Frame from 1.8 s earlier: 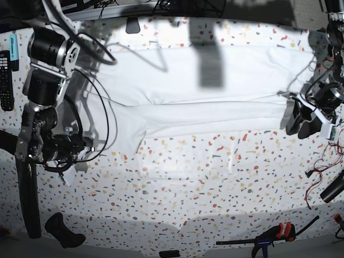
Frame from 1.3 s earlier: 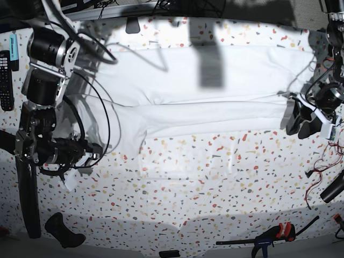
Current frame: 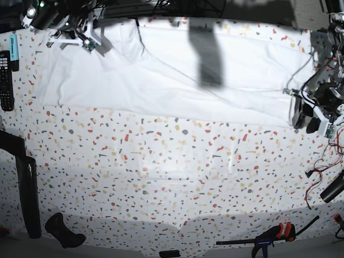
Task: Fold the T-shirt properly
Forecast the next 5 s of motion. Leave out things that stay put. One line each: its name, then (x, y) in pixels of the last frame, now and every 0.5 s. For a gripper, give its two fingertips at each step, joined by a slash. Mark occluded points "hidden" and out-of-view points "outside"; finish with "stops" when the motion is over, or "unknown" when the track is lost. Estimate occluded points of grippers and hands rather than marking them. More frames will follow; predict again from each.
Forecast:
robot's left gripper: (301, 129)/(291, 124) (299, 126)/(289, 121) (288, 119)/(278, 113) (294, 128)/(283, 122) (292, 125)/(286, 122) (287, 129)/(286, 129) (295, 123)/(294, 123) (302, 99)/(302, 99) (309, 83)/(309, 83) outside (279, 106)/(279, 106)
robot's right gripper: (102, 31)/(101, 32) (100, 35)/(99, 36) (101, 35)/(100, 36) (101, 35)/(100, 36) (101, 35)/(100, 36) (100, 35)/(99, 36) (86, 42)/(85, 42) (76, 46)/(76, 47) stops

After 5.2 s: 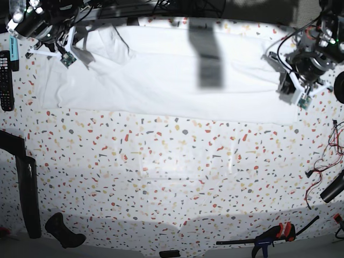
white T-shirt: (171, 73) (171, 73) (171, 73) (171, 73) (171, 73) (171, 73) (171, 73) (173, 77) (181, 97) (181, 104) (181, 106)
robot's left gripper: (279, 91)/(279, 91) (281, 63)/(281, 63) (281, 63)/(281, 63) (281, 63)/(281, 63) (281, 63)/(281, 63) (281, 63)/(281, 63) (281, 63)/(281, 63) (281, 69)/(280, 69) (285, 87)/(285, 87) (291, 112)/(291, 111) (315, 139)/(300, 133)
robot's right gripper: (76, 46)/(76, 47) (84, 42)/(83, 43) (113, 59)/(113, 60) (77, 81)/(76, 81) (63, 91)/(62, 91) (57, 93)/(46, 101) (69, 87)/(58, 94) (80, 83)/(71, 87) (94, 105)/(85, 109) (91, 129)/(82, 133) (77, 136)/(66, 142)

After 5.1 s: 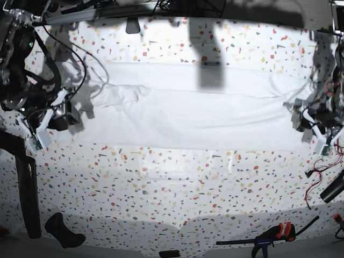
white T-shirt: (181, 106) (181, 106) (181, 106) (181, 106) (181, 105) (181, 105) (177, 107) (156, 108) (153, 109) stops
robot's left gripper: (310, 131)/(296, 126) (302, 123)/(291, 123) (322, 123)/(313, 122) (319, 112)/(311, 113) (294, 107)/(288, 109) (292, 106)/(291, 107) (283, 119)/(282, 119) (229, 116)/(227, 116) (211, 116)/(209, 116) (197, 114)/(190, 110) (219, 123)/(209, 117)
robot's right gripper: (80, 133)/(69, 140) (84, 120)/(73, 127) stops

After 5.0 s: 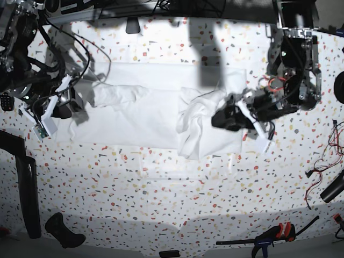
white T-shirt: (152, 109) (152, 109) (152, 109) (152, 109) (152, 109) (152, 109) (153, 108) (160, 109) (160, 116) (160, 116) (163, 122)
robot's left gripper: (219, 123)/(209, 117) (196, 94)/(187, 89) (184, 89)/(174, 82) (184, 90)/(174, 82) (184, 90)/(174, 82) (184, 90)/(174, 82) (184, 90)/(174, 82) (184, 90)/(174, 82) (213, 140)/(201, 125) (234, 129)/(225, 116) (216, 112)/(210, 99)
robot's right gripper: (84, 120)/(73, 127) (84, 121)/(73, 129) (75, 134)/(63, 140) (73, 114)/(53, 119) (48, 124)/(32, 120) (70, 116)/(57, 113) (77, 106)/(76, 106) (83, 131)/(82, 131) (79, 146)/(78, 146) (80, 147)/(78, 146) (84, 154)/(83, 154)

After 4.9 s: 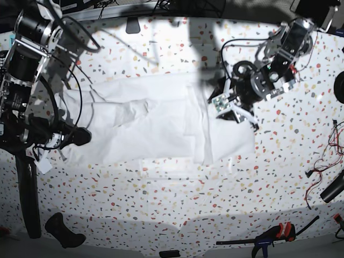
white T-shirt: (160, 119) (173, 133) (190, 139) (202, 138) (202, 137) (203, 134) (204, 131) (204, 126) stops
robot's left gripper: (218, 113)/(212, 100) (206, 107)/(201, 94) (199, 107)/(194, 94) (199, 107)/(194, 93) (204, 119)/(198, 105) (274, 131)/(265, 120) (293, 151)/(283, 142) (312, 166)/(299, 160) (312, 166)/(299, 160) (312, 166)/(300, 160) (327, 181)/(314, 175)
robot's right gripper: (82, 152)/(81, 152) (113, 179)/(112, 179) (195, 183)/(194, 184) (222, 170)/(221, 170) (222, 170)/(221, 170) (227, 167)/(226, 168) (242, 145)/(239, 148) (260, 133)/(253, 142) (273, 106)/(267, 117) (276, 99)/(272, 110) (285, 105)/(281, 118)

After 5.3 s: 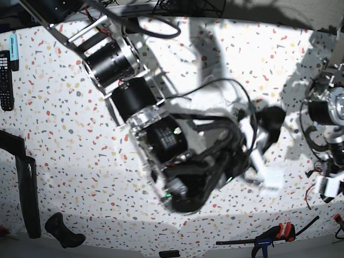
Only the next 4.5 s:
robot's left gripper: outside outside (274, 202)/(257, 192) (203, 211)/(184, 203) (179, 168)/(167, 157) (209, 129)/(198, 119) (209, 112)/(198, 102) (211, 106)/(201, 97) (211, 106)/(201, 97) (219, 110)/(209, 100)
robot's right gripper: (295, 124)/(291, 141) (215, 221)/(204, 230) (98, 181)/(88, 187) (86, 161)/(76, 167) (86, 162)/(76, 168) (87, 162)/(77, 168) (87, 162)/(77, 168) (144, 178)/(133, 184) (192, 188)/(181, 194) (210, 157)/(200, 167)

